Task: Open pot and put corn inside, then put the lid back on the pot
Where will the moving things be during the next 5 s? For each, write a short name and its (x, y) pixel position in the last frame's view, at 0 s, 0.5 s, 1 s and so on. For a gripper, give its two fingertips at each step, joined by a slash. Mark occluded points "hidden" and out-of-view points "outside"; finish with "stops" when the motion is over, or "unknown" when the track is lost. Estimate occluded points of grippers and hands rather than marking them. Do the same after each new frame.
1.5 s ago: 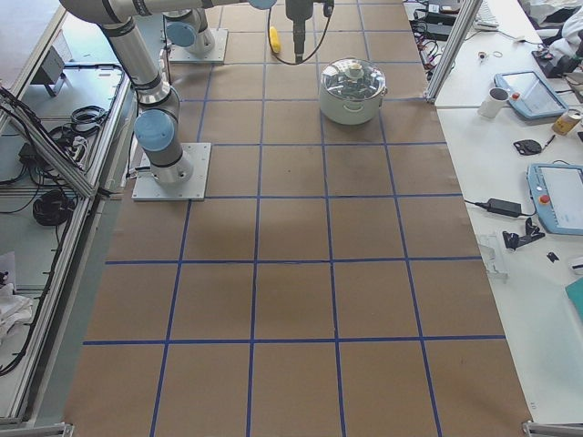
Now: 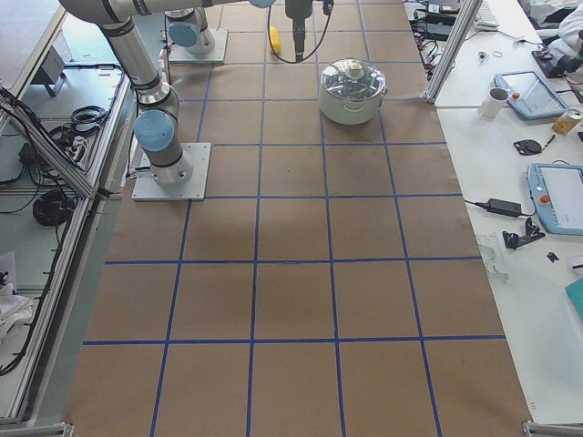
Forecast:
robot's left gripper: outside outside outside outside/(290, 8) (269, 15)/(286, 22) (267, 23)/(285, 28) (271, 30)/(289, 33) (265, 40)/(283, 41) (258, 47)/(276, 48) (258, 47)/(274, 47) (263, 47)/(271, 47)
robot's right gripper: (300, 48)/(300, 63) (300, 47)/(301, 62) (302, 47)/(304, 62) (340, 50)/(341, 66) (360, 48)/(359, 64) (359, 59)/(360, 74) (356, 65)/(357, 79) (354, 69)/(355, 81) stops

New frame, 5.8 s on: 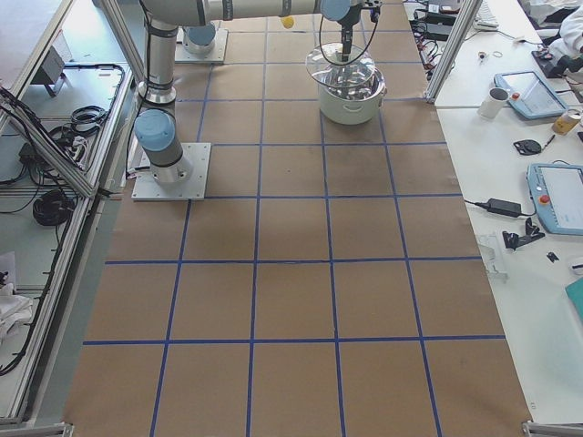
glass pot lid: (340, 66) (321, 69) (303, 73) stops
yellow corn cob: (286, 16) hidden hidden hidden hidden (366, 58) (355, 66) (348, 73) (351, 73) (351, 78) (350, 85)
robot's left gripper: (279, 25)/(285, 25) (301, 13)/(308, 12) (328, 8)/(336, 7) (361, 21)/(369, 19) (366, 50)/(373, 48) (355, 66)/(363, 64) (343, 73)/(351, 73) (343, 76)/(351, 76) (347, 75)/(354, 75) (346, 79)/(354, 79) (342, 81)/(358, 81)
robot's right gripper: (346, 56)/(346, 64) (322, 60)/(323, 68) (309, 60)/(310, 68) stops

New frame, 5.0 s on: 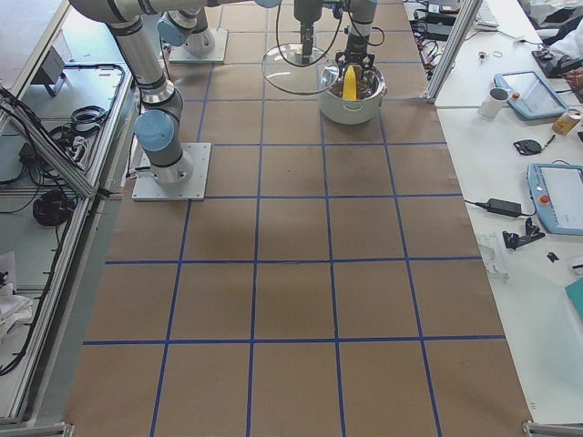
glass pot lid: (301, 69) (301, 69) (301, 69) (301, 69) (301, 69) (307, 69) (316, 67) (332, 69) (348, 72) (356, 74) (355, 75)
robot's left gripper: (342, 81)/(358, 82) (340, 67)/(362, 67) (336, 13)/(358, 13) outside outside outside outside outside outside outside outside
robot's right gripper: (305, 57)/(306, 65) (306, 57)/(307, 66) (306, 57)/(307, 66) (306, 57)/(307, 66) (306, 57)/(307, 66) (306, 56)/(307, 65) (317, 55)/(318, 64) (351, 54)/(352, 63) (364, 64)/(363, 72) (360, 64)/(360, 72) (358, 66)/(359, 73)

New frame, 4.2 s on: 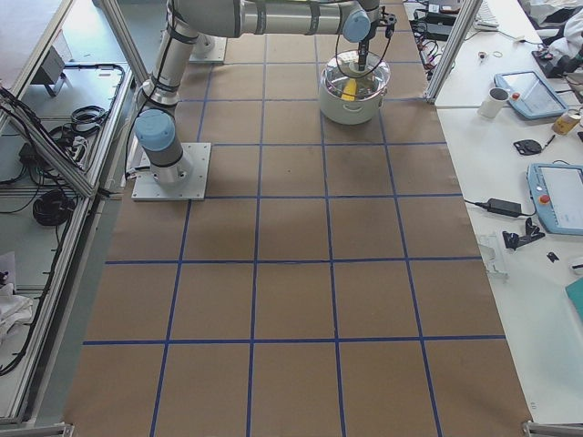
robot's right gripper: (363, 65)/(362, 73) (358, 64)/(358, 72) (359, 67)/(359, 75) (358, 69)/(359, 76) (358, 69)/(358, 76) (357, 70)/(358, 77) (356, 71)/(356, 78) (356, 72)/(356, 79) (356, 64)/(357, 77) (341, 49)/(341, 64) (312, 54)/(311, 69)

